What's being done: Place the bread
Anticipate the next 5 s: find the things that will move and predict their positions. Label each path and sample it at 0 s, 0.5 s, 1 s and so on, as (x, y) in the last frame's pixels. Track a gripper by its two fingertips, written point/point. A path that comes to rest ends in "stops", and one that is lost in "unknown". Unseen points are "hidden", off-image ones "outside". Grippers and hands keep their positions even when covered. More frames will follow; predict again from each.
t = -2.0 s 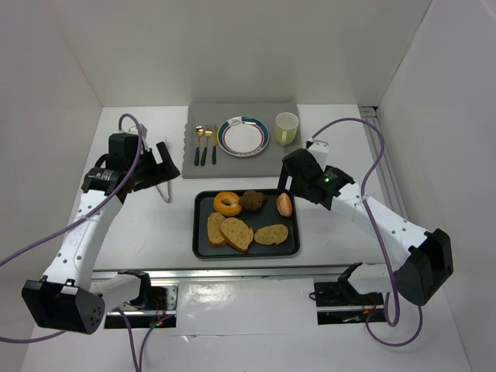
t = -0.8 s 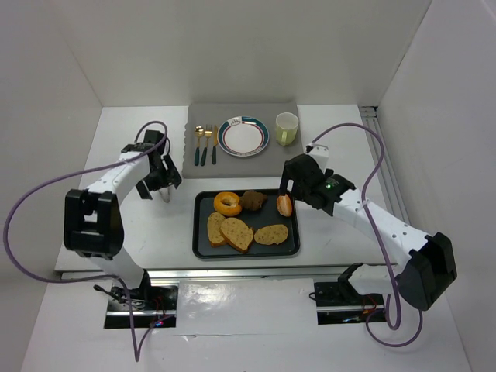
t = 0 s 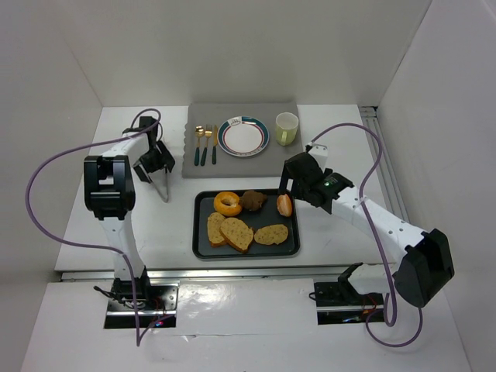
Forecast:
metal tongs: (157, 170) (151, 162) (194, 190) (223, 214) (239, 227) (244, 228) (244, 217) (223, 144) (225, 142) (231, 148) (252, 185)
oval bread slice: (271, 234) (271, 234) (271, 234) (271, 234) (271, 234) (273, 233) (274, 221) (251, 133) (239, 134) stops
robot's left gripper: (149, 182)/(168, 171) (150, 168)/(155, 166) (196, 178)/(201, 178) (222, 221)/(230, 226) (229, 221)/(240, 233) (236, 221)/(245, 234) (243, 223)/(244, 224) (223, 146)/(224, 146) (219, 148)/(230, 146) (217, 138)/(229, 138) (246, 191)/(259, 193)
robot's right gripper: (285, 187)/(312, 192) (285, 185)/(312, 190) (288, 180)/(315, 185) (307, 162)/(336, 171) (310, 162)/(339, 171) (307, 165)/(337, 173) (305, 166)/(335, 174) (304, 168)/(333, 176) stops

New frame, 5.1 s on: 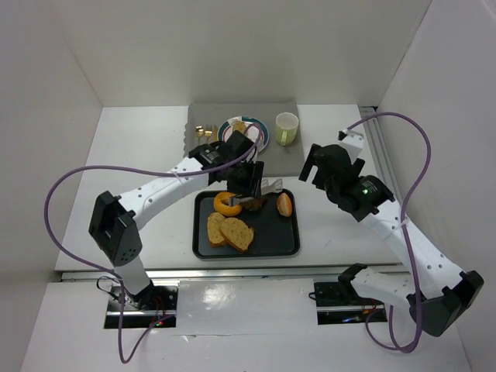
metal tongs: (257, 192) (265, 200) (265, 207) (247, 168) (241, 135) (239, 137) (231, 132) (225, 194) (225, 203) (226, 202) (223, 181)
small orange bread roll: (284, 205) (284, 205) (284, 205) (269, 162) (258, 130) (253, 137) stops
dark brown croissant: (253, 200) hidden hidden (253, 200) (253, 200) (253, 200) (253, 200) (253, 200) (253, 200) (257, 199) (253, 177)
robot's left gripper: (247, 194)/(260, 196) (255, 204)/(269, 205) (258, 210)/(269, 211) (245, 175)/(254, 175) (235, 136)/(243, 135) (232, 143)/(245, 142) (222, 136)/(235, 136) (212, 195)/(228, 199) (214, 203)/(229, 208) (222, 209)/(228, 212) (220, 187)/(227, 189)
robot's right gripper: (307, 169)/(336, 178) (310, 171)/(339, 180) (309, 172)/(338, 181) (309, 174)/(337, 182) (305, 175)/(333, 183) (303, 176)/(332, 184) (299, 178)/(328, 185) stops

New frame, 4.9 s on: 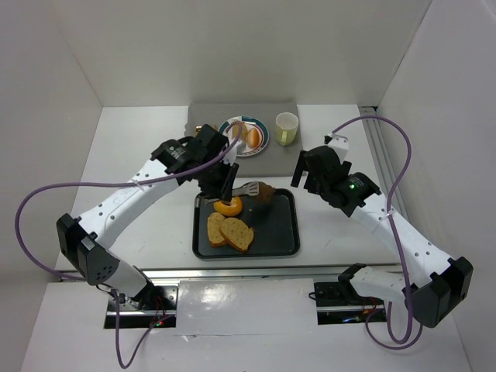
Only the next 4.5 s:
metal tongs: (228, 194) (208, 145) (209, 138) (216, 143) (221, 141) (212, 136) (181, 141) (159, 146) (149, 158) (146, 162)
dark brown croissant: (261, 192) (229, 132) (222, 126) (222, 127) (227, 135) stops
robot's left gripper: (223, 196)/(230, 199) (202, 145)/(210, 145) (206, 138)/(213, 136) (211, 149)/(218, 147) (213, 144)/(227, 141) (208, 143)/(222, 140) (162, 147)/(177, 143) (146, 157)/(160, 152) (140, 156)/(161, 148) (200, 173)/(224, 173)

